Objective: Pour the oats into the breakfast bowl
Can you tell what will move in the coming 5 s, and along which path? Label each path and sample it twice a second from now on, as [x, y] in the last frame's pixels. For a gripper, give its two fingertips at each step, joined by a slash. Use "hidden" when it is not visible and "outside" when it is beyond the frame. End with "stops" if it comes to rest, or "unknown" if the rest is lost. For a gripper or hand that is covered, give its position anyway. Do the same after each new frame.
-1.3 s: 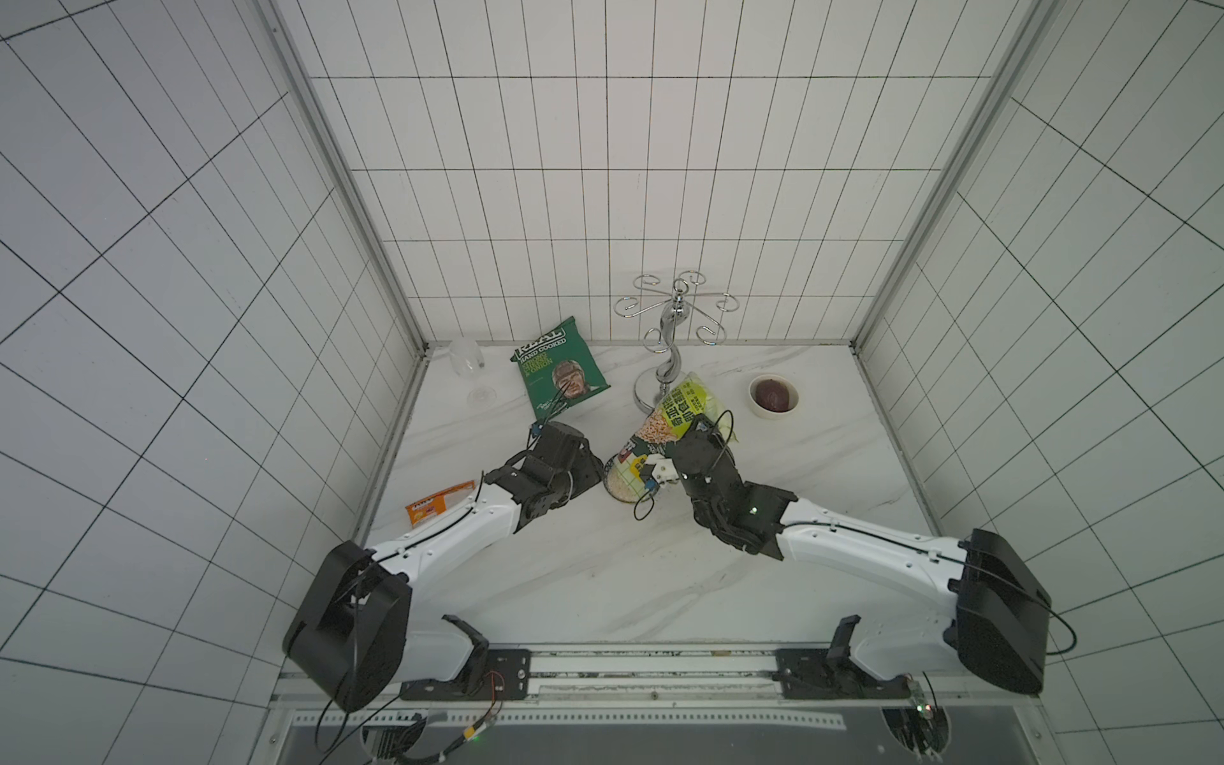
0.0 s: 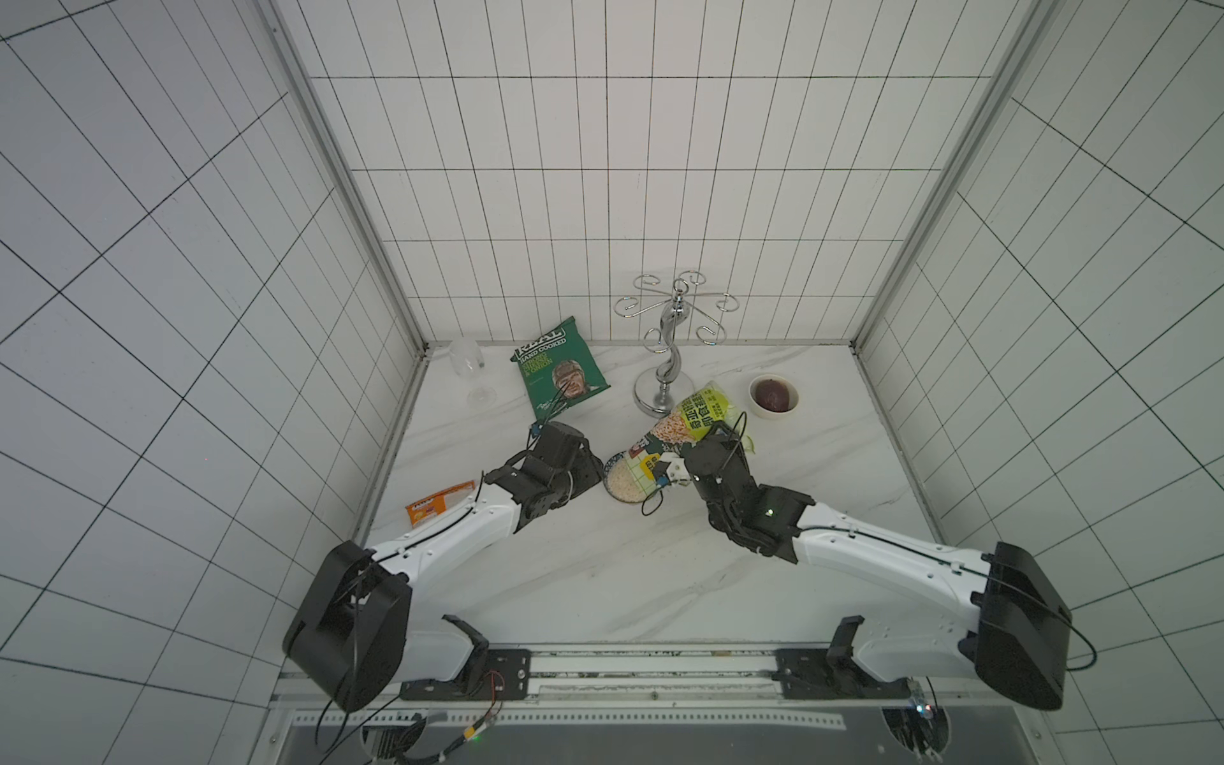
yellow-green oats bag: [687, 436] [689, 435] [690, 435] [690, 437] [691, 440] [692, 444] [694, 448] [700, 450] [710, 451] [719, 451] [721, 459]
robot's left gripper: [574, 481]/[599, 465] [574, 481]/[599, 465] [574, 481]/[599, 465] [574, 481]/[599, 464] [573, 480]/[598, 463] [573, 479]/[598, 462] [571, 479]/[596, 462] [569, 479]/[594, 462] [572, 475]/[596, 457] [599, 484]/[625, 470] [617, 486]/[644, 473]
robot's right gripper: [722, 432]/[719, 423] [726, 432]/[723, 423] [725, 432]/[722, 423] [725, 435]/[722, 425] [725, 436]/[723, 426] [731, 442]/[731, 432] [737, 452]/[741, 441] [734, 463]/[740, 453] [741, 476]/[751, 471] [731, 485]/[741, 484] [724, 487]/[763, 486]

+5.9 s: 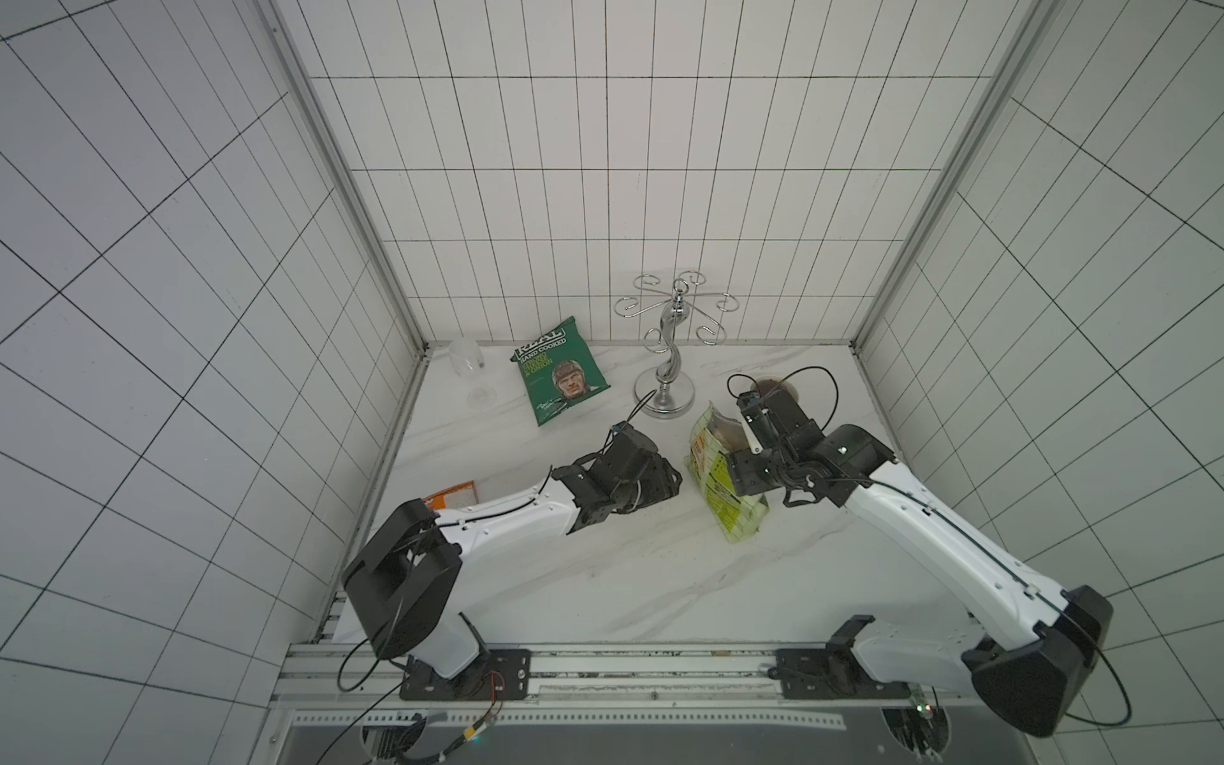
robot's left gripper: [651, 490]/[679, 479] [667, 485]/[695, 474] [678, 489]/[706, 477] [683, 486]/[711, 474] [686, 485]/[713, 474] [688, 487]/[716, 475] stops
robot's right gripper: [730, 470]/[765, 460] [744, 468]/[744, 467] [740, 484]/[761, 477] [743, 474]/[743, 474] [733, 473]/[747, 468] [735, 465]/[748, 461] [738, 458]/[741, 458] [732, 449]/[732, 449] [726, 436]/[727, 436] [720, 427]/[733, 424] [717, 419]/[718, 418]

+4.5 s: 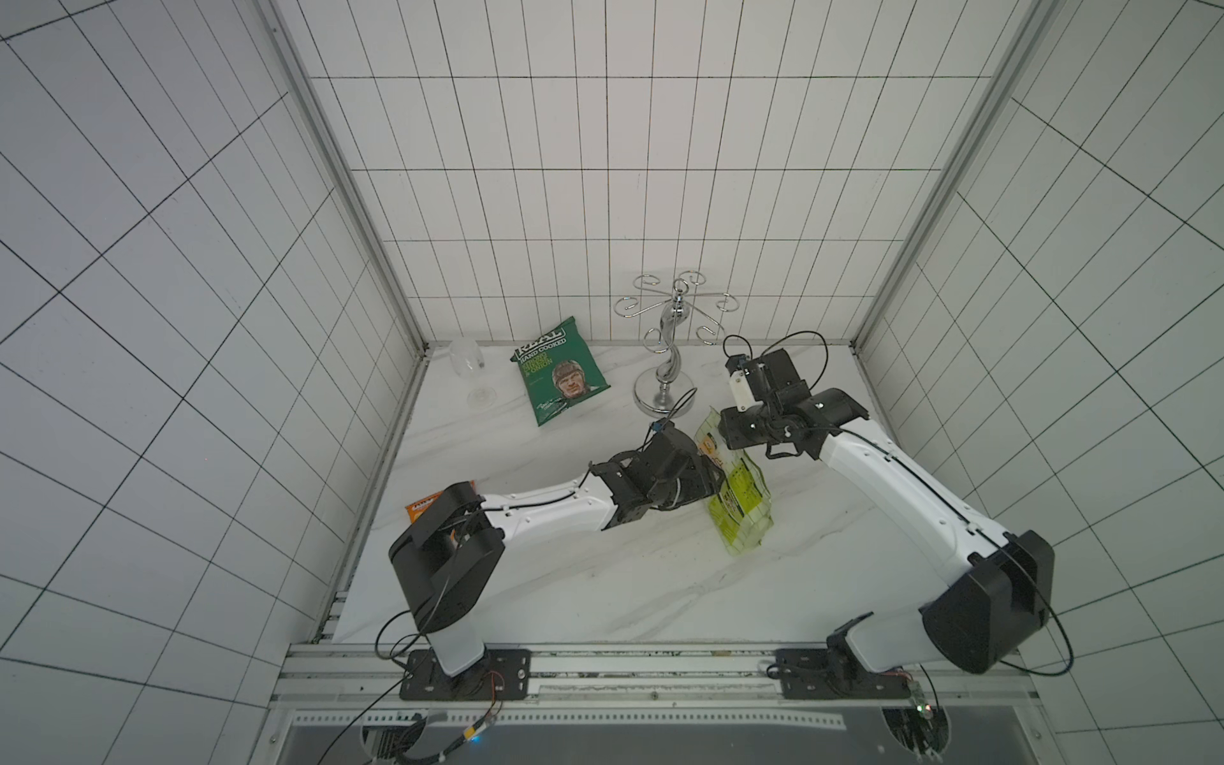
robot's right gripper: [720, 427]/[733, 425] [717, 419]/[718, 418] [718, 430]/[735, 425] [723, 440]/[724, 440] [735, 454]/[737, 453] [734, 465]/[748, 460] [735, 472]/[747, 469] [747, 481]/[747, 481] [742, 489]/[758, 484] [747, 490]/[754, 488] [737, 473]/[738, 473]

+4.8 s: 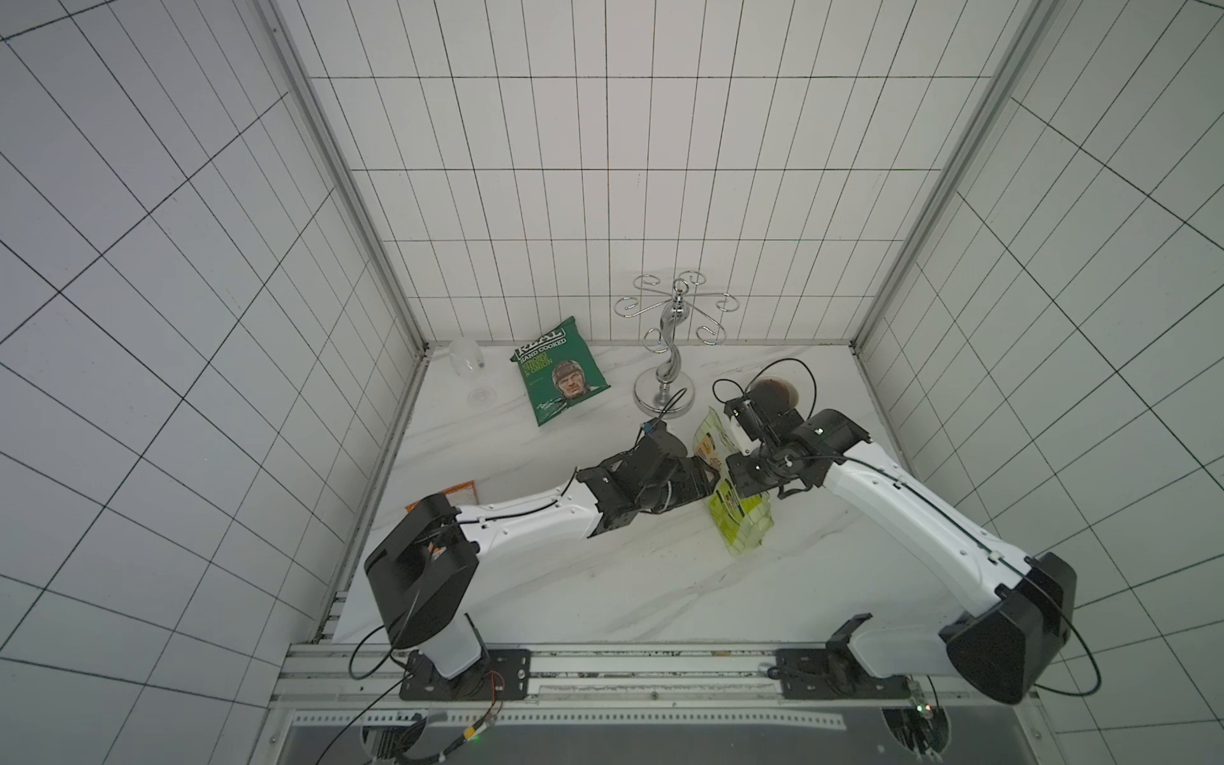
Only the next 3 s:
robot's left gripper: [690, 487]/[718, 476] [687, 485]/[714, 474] [686, 486]/[714, 475] [675, 479]/[706, 469] [599, 432]/[649, 428] [447, 423]/[494, 399] [439, 449]/[485, 432]
robot's right gripper: [741, 476]/[741, 475] [729, 459]/[734, 458] [718, 452]/[733, 447] [713, 445]/[728, 440] [760, 416]/[814, 412] [857, 408]/[915, 429] [831, 439]/[881, 455]

